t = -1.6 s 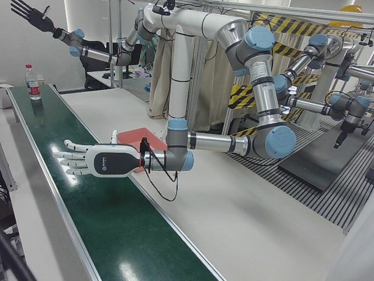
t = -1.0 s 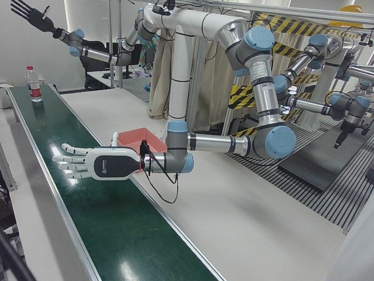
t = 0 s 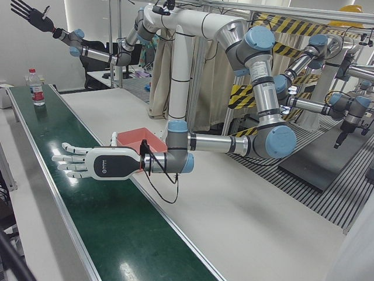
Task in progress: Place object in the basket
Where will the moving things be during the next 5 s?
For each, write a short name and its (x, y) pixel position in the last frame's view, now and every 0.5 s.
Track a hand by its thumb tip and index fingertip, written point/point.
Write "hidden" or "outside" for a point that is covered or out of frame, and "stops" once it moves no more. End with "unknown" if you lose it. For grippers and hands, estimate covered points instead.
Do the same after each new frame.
clear water bottle with red cap: (36, 89) (37, 91) (39, 92) (40, 94) (41, 95) (42, 97) (44, 99) (45, 101) (47, 103) (49, 106) (50, 108)

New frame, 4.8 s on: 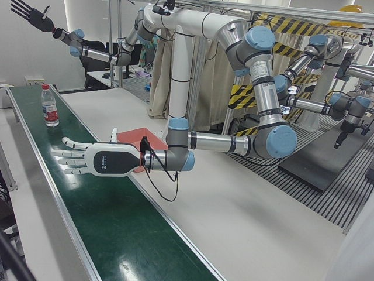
clear water bottle with red cap: (50, 107) (51, 109) (53, 112) (55, 114) (56, 117) (58, 119) (60, 122) (62, 125) (64, 128) (66, 131) (69, 134)
right white robot hand: (115, 129)/(64, 139) (115, 129)/(64, 139) (116, 129)/(64, 139) (110, 125)/(59, 134) (102, 120)/(52, 128) (99, 121)/(49, 130) (96, 124)/(47, 133) (93, 126)/(46, 136) (93, 126)/(47, 136) (93, 126)/(48, 136) (91, 122)/(45, 130)

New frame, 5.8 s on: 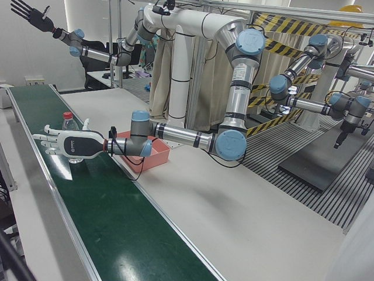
clear water bottle with red cap: (72, 139) (73, 138) (82, 133) (100, 123) (118, 114) (125, 112) (132, 110) (138, 108) (140, 106) (145, 123) (151, 145)
right white robot hand: (88, 120)/(47, 126) (78, 121)/(50, 125) (83, 117)/(62, 120) (100, 108)/(82, 111) (118, 99)/(101, 102) (124, 97)/(107, 101) (130, 95)/(113, 99) (136, 92)/(119, 97) (141, 83)/(117, 94) (144, 82)/(116, 92) (146, 84)/(115, 91)

